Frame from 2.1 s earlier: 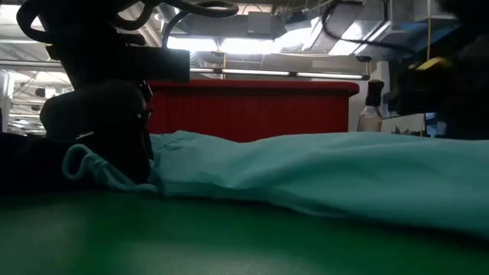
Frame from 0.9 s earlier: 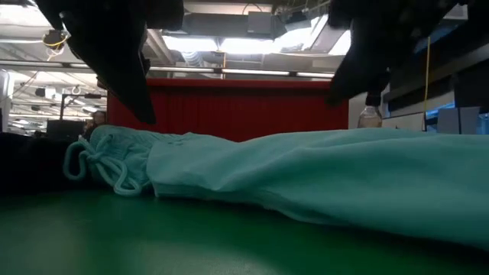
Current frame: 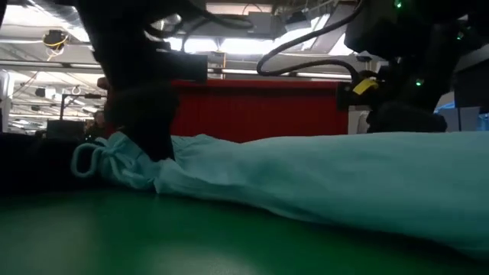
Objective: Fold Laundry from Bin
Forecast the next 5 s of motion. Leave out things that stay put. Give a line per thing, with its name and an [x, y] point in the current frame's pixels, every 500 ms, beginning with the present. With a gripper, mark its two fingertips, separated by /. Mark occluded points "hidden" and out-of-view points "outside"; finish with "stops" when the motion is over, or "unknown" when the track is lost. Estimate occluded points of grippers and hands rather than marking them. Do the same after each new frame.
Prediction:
teal drawstring shorts: [321, 180] [336, 182] [340, 177] [340, 177] [340, 177] [340, 177] [340, 177] [343, 178] [346, 180] [348, 179] [348, 175]
left gripper: [164, 179]/[172, 176] [186, 173]/[193, 170] [192, 143]/[200, 140] [225, 69]/[231, 66] [215, 37]/[222, 30] [213, 60]/[221, 51] [215, 63]/[223, 53] [216, 63]/[224, 54] [217, 63]/[224, 54] [218, 63]/[225, 54] [220, 61]/[228, 52]
right gripper: [390, 177]/[400, 179] [405, 180]/[416, 182] [410, 153]/[420, 154] [374, 107]/[386, 113] [386, 95]/[403, 105] [397, 92]/[420, 107] outside outside outside outside outside

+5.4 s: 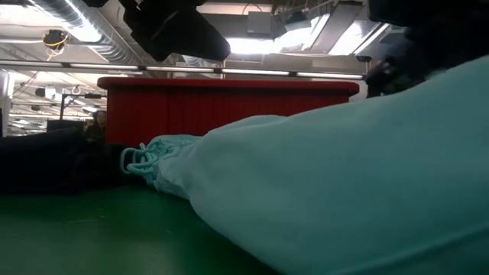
teal drawstring shorts: [348, 173] [334, 158] [308, 153] [281, 147] [267, 150] [266, 151] [269, 152] [273, 152] [277, 155] stops
left gripper: [222, 60]/[229, 51] outside outside outside outside outside outside [265, 32]/[273, 22] [265, 35]/[274, 24] [263, 28]/[271, 18] [257, 14]/[266, 5]
right gripper: [420, 92]/[431, 94] [361, 62]/[370, 62] [319, 73]/[327, 74] [277, 84]/[284, 86] [256, 103]/[264, 105] [252, 115]/[260, 117] [255, 104]/[262, 107] [256, 88]/[263, 92] [271, 107]/[282, 112] [309, 122]/[324, 126] [357, 122]/[369, 125]

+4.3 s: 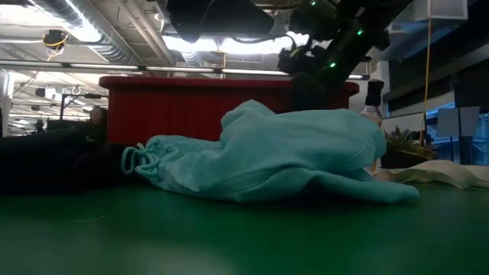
teal drawstring shorts: [277, 156] [277, 156] [277, 156] [277, 156] [273, 152] [266, 145] [259, 144] [258, 147] stops
left gripper: [265, 34]/[274, 23] [259, 20]/[268, 10] [256, 11]/[264, 2] outside outside outside outside [186, 21]/[195, 15] [202, 56]/[194, 65] [204, 73]/[190, 87] [200, 86]/[188, 94]
right gripper: [290, 122]/[306, 127] [338, 122]/[351, 125] [367, 121]/[378, 124] [367, 119]/[379, 123] [331, 89]/[341, 93] [271, 41]/[277, 45] [214, 53]/[220, 57] [200, 79]/[206, 83] [195, 82]/[201, 85] [193, 67]/[200, 73] [191, 55]/[199, 68]

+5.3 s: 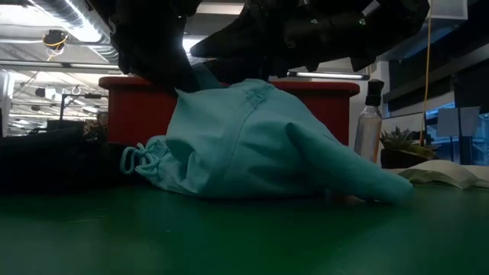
teal drawstring shorts: [255, 147] [252, 147] [245, 146] [238, 146] [238, 146] [238, 146] [238, 146] [236, 144] [230, 141] [226, 139] [225, 140]
left gripper: [197, 93]/[188, 96] [186, 99]/[180, 99] [170, 106]/[164, 106] [156, 113]/[150, 112] [155, 114]/[150, 112] [155, 114]/[150, 112] [155, 114]/[150, 112] [155, 114]/[150, 112] [154, 114]/[149, 112] [159, 107]/[152, 106] [168, 94]/[158, 94]
right gripper: [190, 51]/[198, 70] [253, 43]/[253, 63] [303, 70]/[315, 83] [344, 97]/[368, 104] [332, 105]/[357, 119] [329, 107]/[353, 124] [319, 114]/[343, 132] [299, 100]/[314, 111] [257, 70]/[263, 75] [229, 58]/[235, 64] [226, 61]/[232, 66]

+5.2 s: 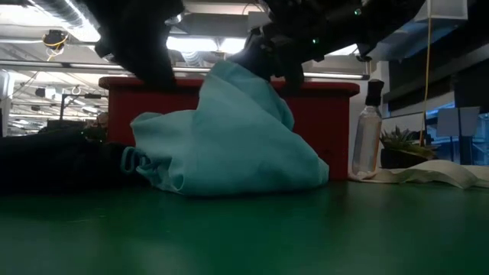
teal drawstring shorts: [225, 140] [224, 137] [223, 134] [222, 134] [218, 136] [212, 139] stops
left gripper: [173, 88]/[161, 88] [198, 77]/[182, 82] [212, 71]/[198, 76] [208, 72]/[201, 72] [184, 82]/[178, 80] [147, 95]/[142, 93] [140, 98]/[134, 95] stops
right gripper: [224, 62]/[230, 67] [219, 49]/[224, 55] [215, 39]/[220, 46] [213, 38]/[220, 46] [225, 54]/[234, 64] [244, 82]/[253, 87] [241, 100]/[252, 105] [225, 94]/[235, 100] [212, 78]/[219, 82] [218, 75]/[224, 77] [240, 96]/[251, 100]

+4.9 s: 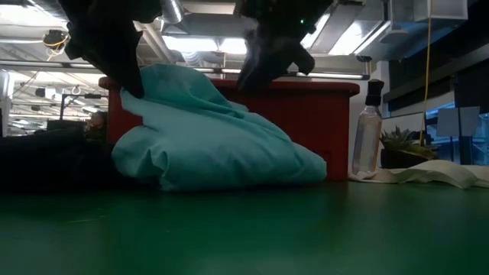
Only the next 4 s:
right gripper: [237, 89]/[245, 92] [244, 113]/[260, 120] [237, 112]/[251, 119] [223, 101]/[232, 106] [200, 90]/[212, 99] [202, 99]/[217, 107] [215, 104]/[229, 110] [228, 108]/[241, 114] [241, 112]/[254, 117]

